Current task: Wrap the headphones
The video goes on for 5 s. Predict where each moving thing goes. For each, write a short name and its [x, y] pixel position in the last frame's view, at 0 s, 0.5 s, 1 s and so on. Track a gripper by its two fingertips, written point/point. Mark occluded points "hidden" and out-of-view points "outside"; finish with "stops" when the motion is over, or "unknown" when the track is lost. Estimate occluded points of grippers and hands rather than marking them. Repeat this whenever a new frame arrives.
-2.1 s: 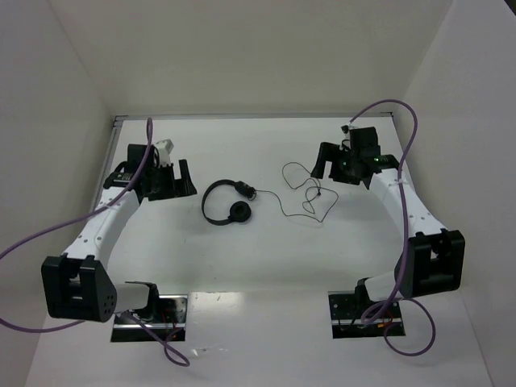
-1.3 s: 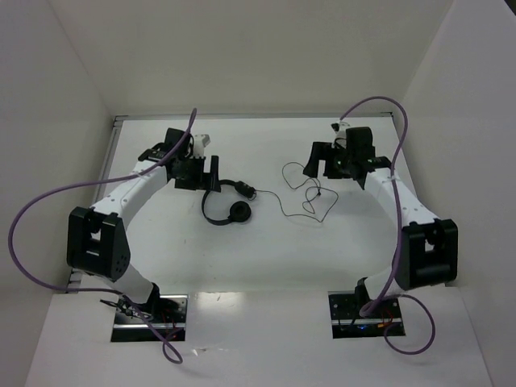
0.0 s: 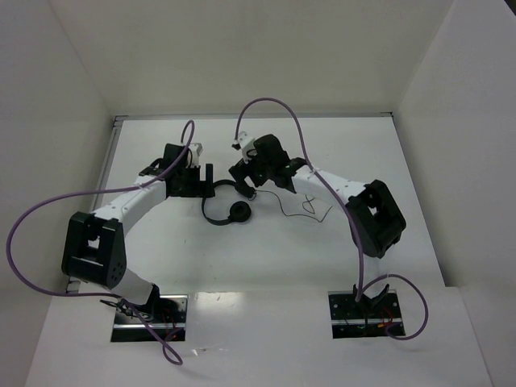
black headphones: [228, 202] [228, 202] [228, 202] [228, 202] [228, 202] [224, 198] [222, 193] [221, 194] [224, 196] [225, 200] [227, 200]
robot's left gripper: [190, 194]/[214, 194] [190, 199]/[213, 199] [190, 199]/[213, 199] [191, 199]/[214, 199] [191, 203]/[215, 203] [190, 194]/[214, 195] [182, 185]/[207, 188] [183, 193]/[207, 196] [188, 192]/[211, 194] [196, 190]/[216, 194] [200, 191]/[216, 195]
robot's right gripper: [238, 186]/[255, 169] [237, 199]/[253, 181] [237, 194]/[249, 182] [241, 200]/[252, 189] [241, 193]/[248, 186] [239, 190]/[245, 186] [235, 182]/[241, 179] [234, 183]/[239, 179] [243, 185]/[248, 181] [241, 192]/[246, 187] [245, 194]/[250, 189]

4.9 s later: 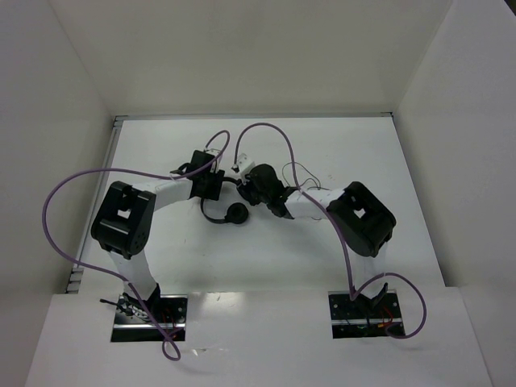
black headphones: [227, 201] [229, 198] [229, 198] [231, 195] [229, 187] [223, 157] [215, 134] [213, 133] [210, 129] [227, 127] [226, 150]
thin black headphone cable: [302, 193] [303, 193] [303, 193] [303, 193] [303, 192] [298, 187] [292, 182] [290, 181] [287, 177] stops
robot's left gripper: [200, 191]/[216, 195] [200, 191]/[216, 195] [208, 193]/[212, 194] [211, 195]/[211, 195] [205, 187]/[205, 187] [199, 156]/[199, 156] [171, 124]/[171, 124] [182, 137]/[182, 137] [177, 129]/[177, 129] [211, 131]/[211, 131] [231, 159]/[231, 159]
robot's right gripper: [244, 192]/[249, 188] [246, 189]/[251, 184] [245, 189]/[251, 184] [241, 192]/[257, 180] [238, 173]/[261, 161] [267, 162]/[293, 152] [260, 169]/[284, 156] [234, 142]/[256, 126] [248, 153]/[251, 152] [267, 162]/[267, 162] [274, 161]/[274, 161]

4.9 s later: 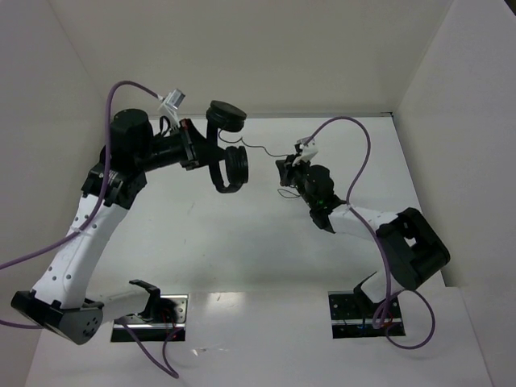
black headphones: [227, 146] [226, 185] [223, 213] [215, 214] [209, 181] [208, 137] [227, 84] [227, 65] [222, 81] [216, 123] [221, 175]
thin black headphone cable: [286, 173] [282, 177] [275, 157] [260, 146] [250, 148] [253, 174] [251, 184] [251, 185] [251, 185] [254, 176] [253, 158]
robot's left gripper: [230, 154]/[230, 154] [230, 192]/[230, 192] [204, 217]/[204, 217] [185, 214]/[185, 214] [176, 180]/[176, 180] [171, 141]/[171, 141] [197, 90]/[197, 90] [201, 74]/[201, 74] [199, 84]/[199, 84] [199, 112]/[199, 112] [202, 173]/[202, 173]
robot's right gripper: [276, 160]/[276, 160] [261, 146]/[261, 146] [275, 103]/[275, 103] [259, 98]/[259, 98] [243, 89]/[243, 89] [245, 134]/[245, 134] [229, 180]/[229, 180] [249, 197]/[249, 197] [260, 187]/[260, 187] [276, 163]/[276, 163] [265, 100]/[265, 100]

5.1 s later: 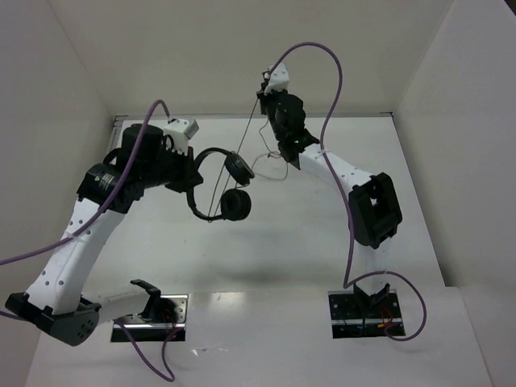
black headphones: [223, 184] [218, 178] [210, 155] [217, 106] [229, 88] [226, 87] [222, 92] [212, 81] [204, 111] [230, 181] [247, 202]
thin black headphone cable: [252, 155] [244, 142] [242, 141] [233, 149] [231, 150] [234, 146] [231, 139] [223, 124] [226, 129] [247, 156] [258, 156]
robot's left gripper: [202, 179]/[202, 179] [185, 183]/[185, 183] [171, 151]/[171, 151] [179, 100]/[179, 100] [197, 88]/[197, 88] [195, 87]/[195, 87] [196, 93]/[196, 93] [187, 79]/[187, 79] [183, 105]/[183, 105] [207, 174]/[207, 174] [218, 191]/[218, 191]
robot's right gripper: [264, 86]/[264, 86] [259, 83]/[259, 83] [256, 90]/[256, 90] [218, 163]/[218, 163] [227, 178]/[227, 178] [231, 172]/[231, 172] [238, 177]/[238, 177] [248, 167]/[248, 167] [281, 118]/[281, 118] [276, 58]/[276, 58] [278, 53]/[278, 53]

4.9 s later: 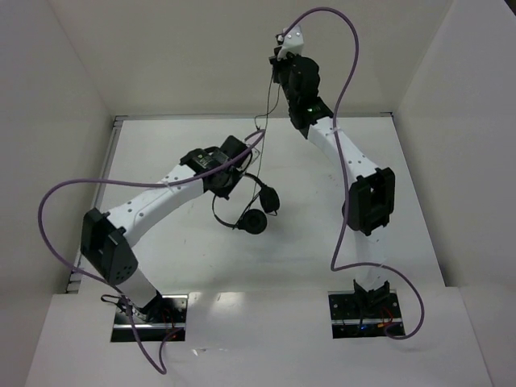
black headphones: [249, 204] [231, 188] [219, 114] [222, 85] [214, 63] [200, 65] [189, 68] [196, 112] [215, 169] [236, 199] [224, 194]
thin black headphone cable: [259, 157] [253, 146] [236, 112] [236, 107] [222, 102] [210, 102] [214, 106] [218, 141] [227, 166] [246, 176] [240, 169]
robot's left gripper: [220, 190]/[220, 190] [200, 180]/[200, 180] [189, 118]/[189, 118] [197, 89]/[197, 89] [194, 67]/[194, 67] [181, 71]/[181, 71] [162, 68]/[162, 68] [180, 106]/[180, 106] [200, 166]/[200, 166] [211, 197]/[211, 197] [192, 194]/[192, 194]
robot's right gripper: [276, 53]/[276, 53] [300, 33]/[300, 33] [265, 94]/[265, 94] [239, 168]/[239, 168] [247, 198]/[247, 198] [267, 194]/[267, 194] [296, 200]/[296, 200] [291, 178]/[291, 178] [277, 133]/[277, 133] [272, 76]/[272, 76] [285, 88]/[285, 88]

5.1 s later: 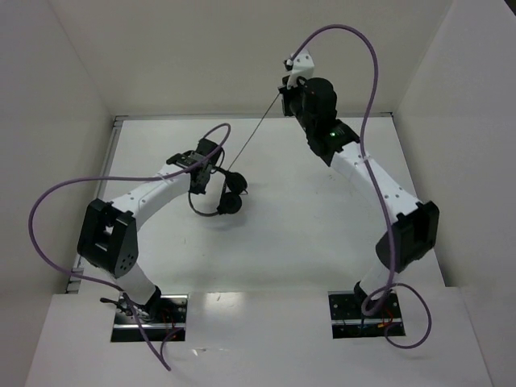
black headphones: [221, 192] [226, 128] [238, 96] [237, 98] [226, 127] [227, 168] [235, 186] [235, 185] [246, 168] [253, 156] [255, 159]
thin black headphone cable: [238, 167] [237, 132] [243, 115] [239, 115] [228, 132] [233, 164] [244, 180] [247, 178] [256, 163] [259, 152] [259, 155]
robot's left gripper: [189, 189]/[189, 189] [195, 131]/[195, 131] [217, 104]/[217, 104] [215, 88]/[215, 88] [203, 126]/[203, 126] [203, 174]/[203, 174] [209, 185]/[209, 185] [202, 181]/[202, 181] [218, 162]/[218, 162] [231, 158]/[231, 158] [233, 162]/[233, 162]
robot's right gripper: [283, 89]/[283, 89] [251, 149]/[251, 149] [253, 194]/[253, 194] [250, 180]/[250, 180] [267, 162]/[267, 162] [258, 139]/[258, 139] [259, 140]/[259, 140] [263, 157]/[263, 157] [253, 159]/[253, 159] [249, 165]/[249, 165] [252, 173]/[252, 173]

